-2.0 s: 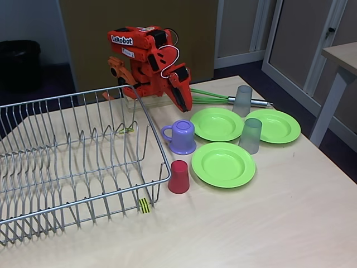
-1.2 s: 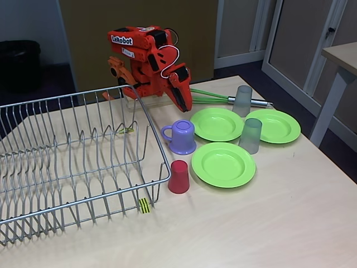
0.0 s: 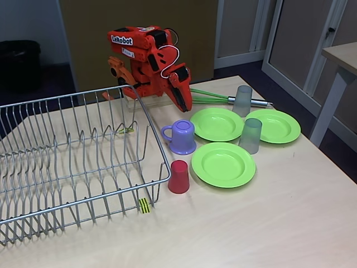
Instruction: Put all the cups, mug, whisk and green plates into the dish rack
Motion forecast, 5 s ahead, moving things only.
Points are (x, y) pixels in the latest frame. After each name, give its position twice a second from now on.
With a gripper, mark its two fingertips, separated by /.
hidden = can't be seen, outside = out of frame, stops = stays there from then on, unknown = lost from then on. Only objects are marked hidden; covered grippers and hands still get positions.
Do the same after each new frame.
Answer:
frosted plastic cup: (250, 136) (250, 136) (250, 136) (250, 136) (250, 136) (250, 136) (250, 137) (250, 137) (251, 138) (254, 135) (243, 126)
gripper: (183, 113)/(183, 113) (181, 114)/(181, 114) (189, 100)/(189, 100) (239, 99)/(241, 99) (250, 110)/(262, 122) (255, 117)/(263, 131) (255, 122)/(261, 133) (253, 125)/(259, 137) (250, 127)/(254, 139) (253, 128)/(255, 135) (263, 106)/(268, 112)

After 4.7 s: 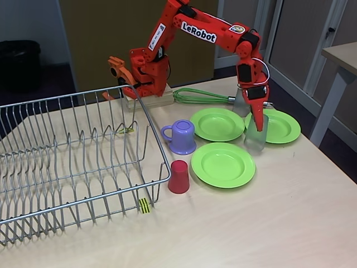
frosted plastic cup: (256, 133) (234, 122) (154, 129) (69, 162) (44, 184) (45, 190) (48, 195) (47, 195) (44, 195) stops
gripper: (258, 122)/(260, 129) (252, 105)/(258, 110) (164, 113)/(166, 116) (57, 159)/(49, 166) (47, 172)/(39, 180) (50, 179)/(43, 188) (51, 181)/(41, 195) (48, 178)/(35, 194) (40, 176)/(25, 191) (43, 166)/(30, 178) (124, 137)/(125, 144)

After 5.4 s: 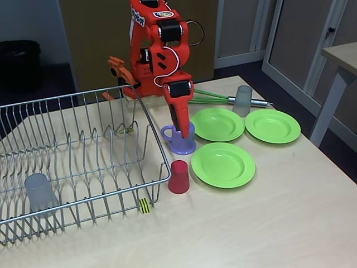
red cup: (178, 177) (178, 177) (178, 177) (179, 176) (180, 174) (177, 151) (147, 133) (79, 172) (75, 190) (74, 195) (74, 195)
gripper: (178, 134)/(182, 139) (187, 137)/(199, 149) (175, 161)/(182, 179) (174, 167)/(179, 185) (177, 168)/(179, 176) (196, 154)/(201, 160) (129, 120)/(130, 122) (77, 169)/(74, 177) (72, 182)/(69, 191) (69, 182)/(62, 199) (66, 172)/(58, 190)

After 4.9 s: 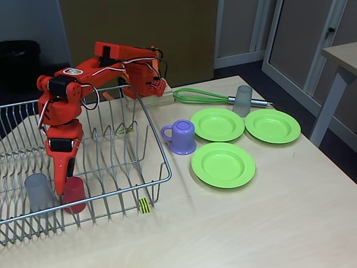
purple mug: (181, 137) (181, 137) (181, 137) (181, 137) (181, 138) (181, 138) (187, 131) (188, 119) (133, 125) (99, 167) (97, 182)
gripper: (68, 177)/(60, 195) (105, 140)/(108, 152) (176, 107)/(183, 123) (190, 112)/(182, 131) (190, 121)/(181, 138) (188, 129)/(181, 143) (189, 121)/(186, 134) (199, 107)/(205, 114) (124, 123)/(126, 129) (100, 157)/(98, 170) (98, 169)/(96, 184)

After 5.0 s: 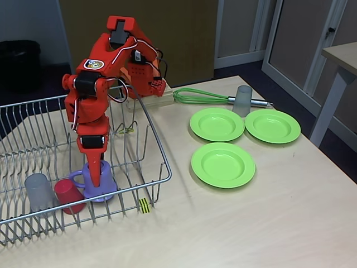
purple mug: (96, 181) (103, 187) stops
frosted plastic cup: (243, 101) (243, 101) (243, 101) (243, 101) (243, 101) (243, 101) (243, 101) (243, 101) (243, 101) (242, 99) (244, 93)
gripper: (98, 169)/(96, 184) (101, 168)/(97, 192) (105, 156)/(102, 179) (161, 116)/(166, 125) (231, 84)/(229, 94) (246, 84)/(236, 97) (252, 84)/(241, 99) (254, 85)/(244, 100) (252, 93)/(245, 104) (249, 96)/(245, 103) (254, 81)/(252, 87)

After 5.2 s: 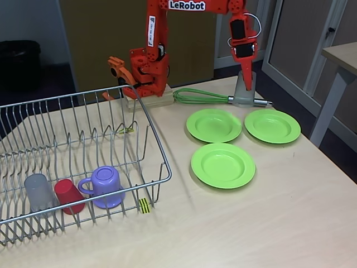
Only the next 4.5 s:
frosted plastic cup: (245, 89) (179, 104) (155, 127) (133, 151) (131, 162) (132, 168) (133, 174) stops
gripper: (251, 83)/(251, 89) (185, 102)/(188, 103) (128, 125)/(128, 131) (129, 145)/(132, 154) (131, 154)/(135, 163) (131, 158)/(136, 170) (131, 156)/(139, 178) (124, 143)/(131, 163) (154, 102)/(157, 115) (225, 93)/(226, 100)

